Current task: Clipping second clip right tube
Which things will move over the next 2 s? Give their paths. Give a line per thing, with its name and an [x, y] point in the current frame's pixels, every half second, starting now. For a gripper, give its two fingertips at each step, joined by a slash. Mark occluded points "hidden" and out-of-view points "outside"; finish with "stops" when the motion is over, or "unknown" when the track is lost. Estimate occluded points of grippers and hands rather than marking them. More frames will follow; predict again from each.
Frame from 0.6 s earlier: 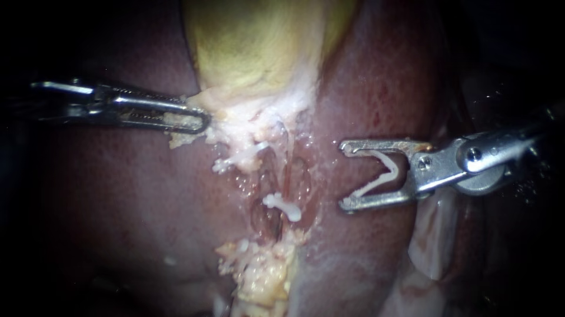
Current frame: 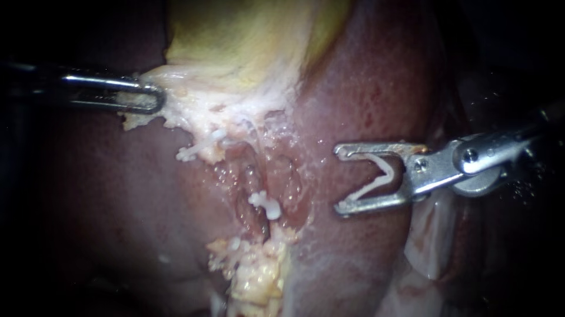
white surgical clip: [371, 176] [316, 184] [288, 178] [277, 181] [273, 197]
right gripper: [335, 151]/[335, 210] [287, 166]/[280, 212] [264, 163]/[252, 200] [251, 166]/[242, 202] [245, 184]/[241, 221]

